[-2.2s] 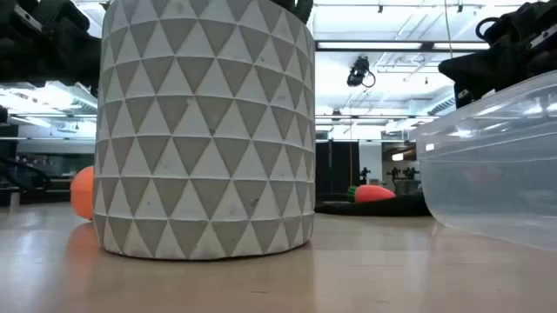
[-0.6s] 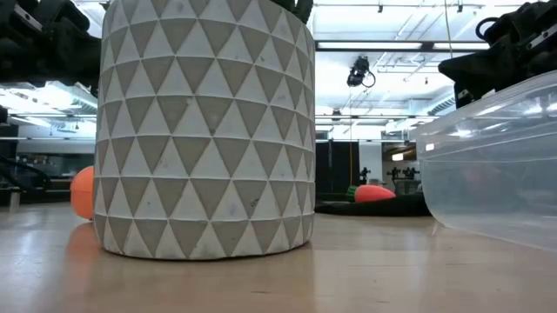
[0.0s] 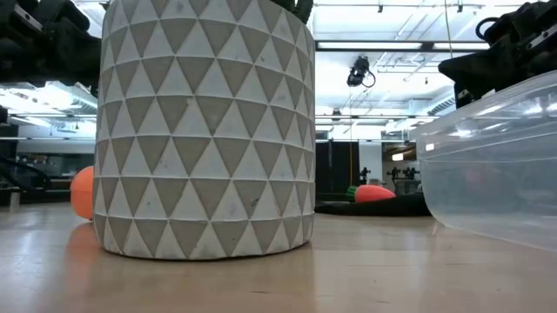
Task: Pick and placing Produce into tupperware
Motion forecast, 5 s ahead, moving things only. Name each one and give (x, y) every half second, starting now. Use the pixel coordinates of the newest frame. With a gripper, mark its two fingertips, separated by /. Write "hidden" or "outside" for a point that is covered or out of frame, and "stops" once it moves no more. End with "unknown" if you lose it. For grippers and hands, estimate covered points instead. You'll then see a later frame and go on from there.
robot's left gripper: (146, 67)/(142, 62) (146, 66)/(142, 61) (146, 64)/(142, 60) (151, 64)/(149, 59) (147, 30)/(144, 25) outside outside outside outside outside outside
robot's right gripper: (441, 65)/(439, 67) (441, 65)/(439, 67) (441, 65)/(439, 67) (441, 65)/(439, 67) (441, 46)/(439, 49) outside outside outside (393, 14)/(394, 17) (352, 63)/(355, 69) (357, 119)/(362, 124)

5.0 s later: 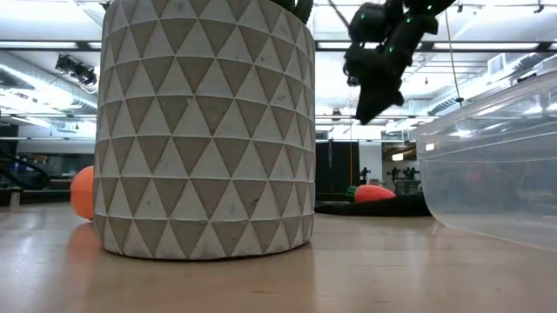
toy carrot with green top: (372, 194) (372, 194) (372, 194) (372, 194) (371, 194) (369, 194) (366, 186) (378, 122) (431, 43) (497, 61) (495, 101)
robot's right gripper: (357, 119)/(362, 124) (351, 139)/(360, 148) (365, 171)/(381, 173) (363, 189)/(379, 189) (361, 195)/(377, 194) (363, 195)/(376, 194) (363, 192)/(373, 192) (357, 125)/(365, 137) outside/(451, 8) (516, 49)/(486, 79) (505, 94)/(478, 113)

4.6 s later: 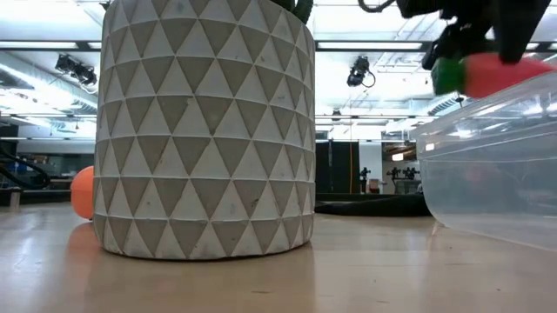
toy carrot with green top: (498, 76) (494, 107) (497, 113) (509, 176) (513, 202) stops
robot's left gripper: outside outside outside outside outside outside (128, 110)/(98, 78) (144, 144)/(119, 132) (160, 143)/(144, 130) (153, 146)/(127, 127) (150, 176)/(106, 173)
robot's right gripper: (509, 64)/(481, 90) (507, 96)/(479, 116) (516, 103)/(485, 123) (514, 112)/(482, 130) (460, 75)/(455, 87) (450, 56)/(449, 63) (448, 46)/(447, 54) (442, 44)/(444, 54) (436, 50)/(440, 59) (432, 48)/(438, 58) (431, 47)/(436, 57)

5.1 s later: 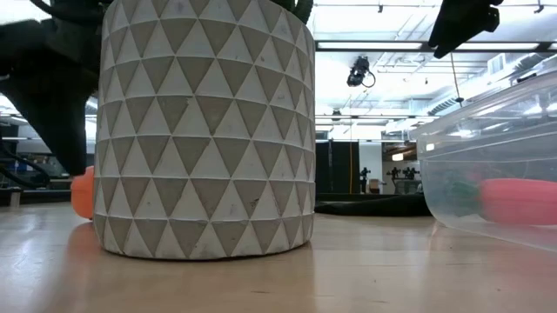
round orange toy fruit: (97, 193) (97, 193) (97, 193) (95, 185) (94, 176) (107, 137) hidden hidden hidden hidden (452, 2)
robot's left gripper: (150, 183)/(103, 184) (152, 198)/(104, 202) (155, 203)/(111, 208) (151, 203)/(117, 207) (148, 204)/(117, 207) (160, 152)/(135, 146) (216, 57)/(202, 41) outside outside outside (452, 10)/outside
robot's right gripper: (431, 47)/(436, 57) (431, 47)/(436, 57) (431, 47)/(436, 57) (431, 47)/(436, 57) (431, 47)/(436, 57) (431, 47)/(436, 57) (431, 47)/(436, 57) (433, 48)/(435, 57) (427, 59)/(434, 63) (420, 56)/(428, 60) (419, 55)/(427, 59)

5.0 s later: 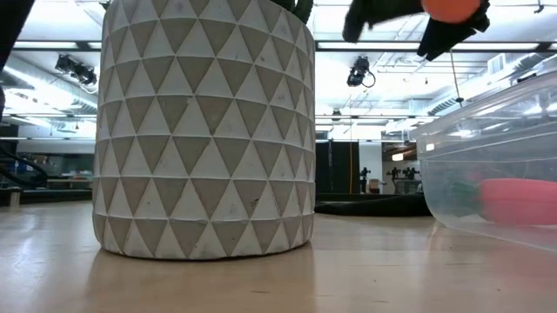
round orange toy fruit: (452, 2) (464, 33) (457, 44) (455, 52) (458, 74) (460, 87) (465, 104) (494, 178) (496, 193) stops
robot's left gripper: (452, 10)/outside (456, 52)/(489, 10) (450, 58)/(482, 18) (444, 69)/(475, 34) (458, 94)/(490, 60) (455, 97)/(487, 63) (451, 102)/(484, 70) (448, 91)/(482, 54) (388, 20)/outside (236, 49)/(243, 34) (175, 60)/(184, 58)
robot's right gripper: (419, 55)/(427, 59) (417, 55)/(426, 59) (415, 53)/(424, 58) (416, 53)/(424, 58) (415, 53)/(424, 58) (415, 53)/(424, 58) (415, 53)/(424, 58) (416, 53)/(424, 58) (417, 54)/(425, 59) (408, 46)/(415, 53) (408, 46)/(415, 53)

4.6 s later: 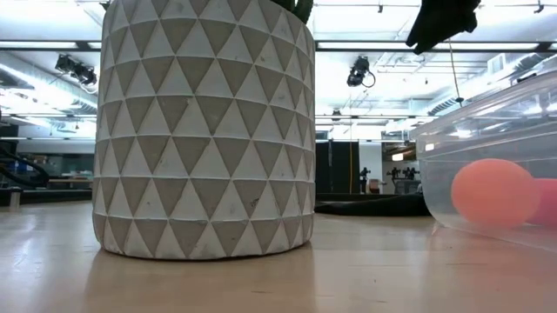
robot's left gripper: (225, 52)/(232, 37) (166, 65)/(177, 62) (145, 102)/(151, 92) (153, 144)/(156, 142) (180, 149)/(185, 148) (190, 168)/(198, 163) (201, 191)/(211, 190) (203, 203)/(212, 204) (204, 203)/(211, 205) (204, 203)/(211, 204) (244, 166)/(253, 162)

